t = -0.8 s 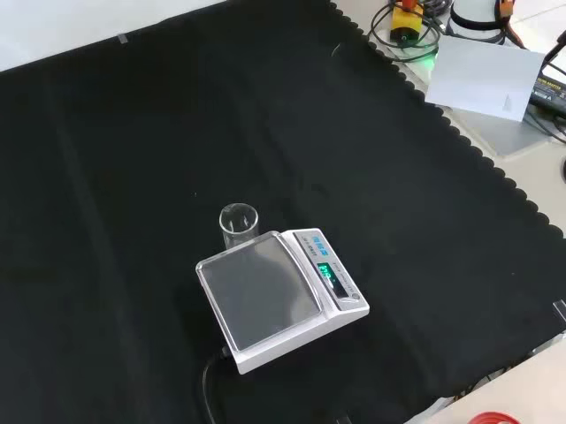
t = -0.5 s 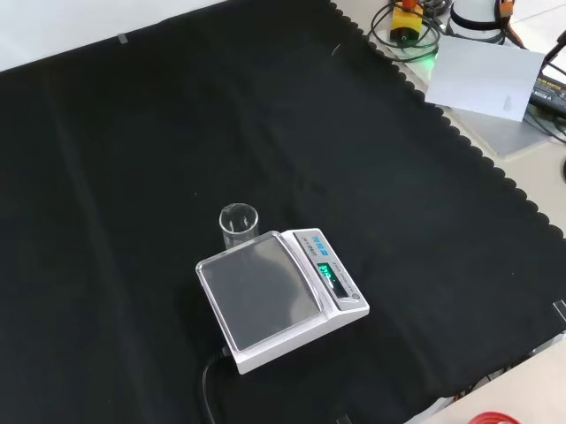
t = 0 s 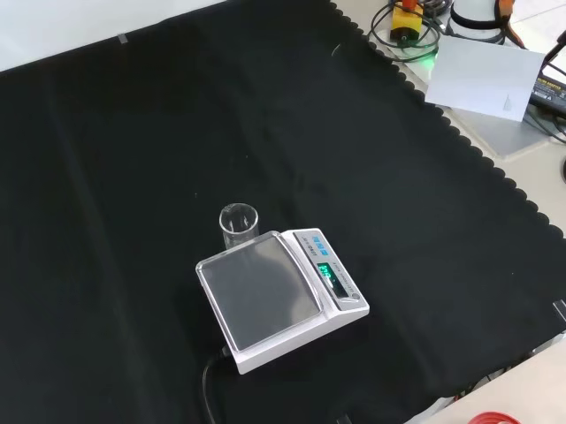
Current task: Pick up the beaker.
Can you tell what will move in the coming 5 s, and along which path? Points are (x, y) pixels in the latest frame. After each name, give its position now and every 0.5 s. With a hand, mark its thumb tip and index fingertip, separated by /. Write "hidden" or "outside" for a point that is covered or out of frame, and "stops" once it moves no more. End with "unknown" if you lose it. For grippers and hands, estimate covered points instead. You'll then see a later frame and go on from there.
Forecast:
white five-fingered robot hand: outside outside outside outside (265, 146)/(182, 124) (274, 188)/(192, 180) (287, 210)/(207, 214) (284, 222)/(208, 230) (277, 231)/(206, 241) (271, 228)/(220, 231) (256, 217)/(232, 212)

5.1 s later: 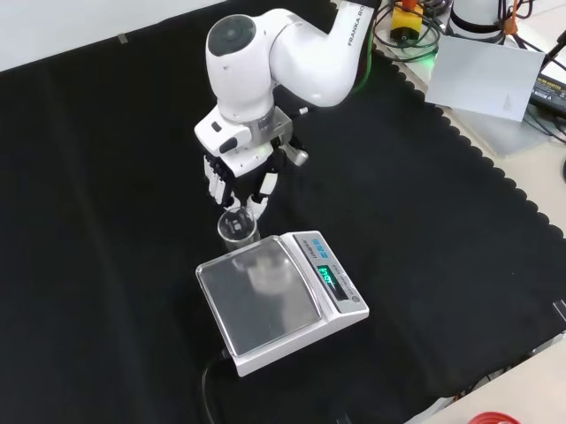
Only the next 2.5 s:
clear glass beaker: (241, 233) (241, 233) (245, 231) (242, 223) (233, 213) (224, 202)
white five-fingered robot hand: (253, 215)/(233, 208) (264, 220)/(203, 223) (271, 225)/(208, 230) (268, 220)/(215, 222) (260, 209)/(206, 207) (252, 198)/(196, 191)

